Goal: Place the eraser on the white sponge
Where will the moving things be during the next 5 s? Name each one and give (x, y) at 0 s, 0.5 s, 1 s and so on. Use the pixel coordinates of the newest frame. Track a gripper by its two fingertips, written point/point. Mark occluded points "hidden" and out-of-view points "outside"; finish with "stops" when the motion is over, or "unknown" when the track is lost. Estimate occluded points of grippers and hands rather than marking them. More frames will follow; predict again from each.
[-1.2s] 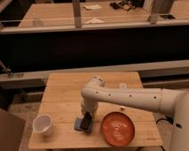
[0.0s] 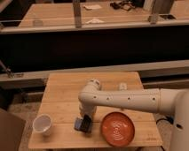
black eraser: (86, 124) (85, 124) (85, 125) (85, 125) (85, 126) (84, 126) (84, 126) (84, 126) (83, 126) stops
robot's right gripper: (86, 118)/(83, 117) (87, 119)/(82, 117) (87, 119)/(82, 117) (86, 119)/(83, 118) (85, 119)/(82, 118) (88, 120)/(80, 118) (87, 120)/(80, 118) (88, 120)/(79, 118) (88, 120)/(79, 118) (92, 120)/(76, 117) (92, 120)/(76, 117)

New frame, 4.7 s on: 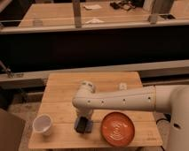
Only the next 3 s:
robot's right gripper: (93, 120)/(75, 116) (89, 120)/(78, 117) (90, 120)/(78, 117) (84, 120)/(82, 119) stops

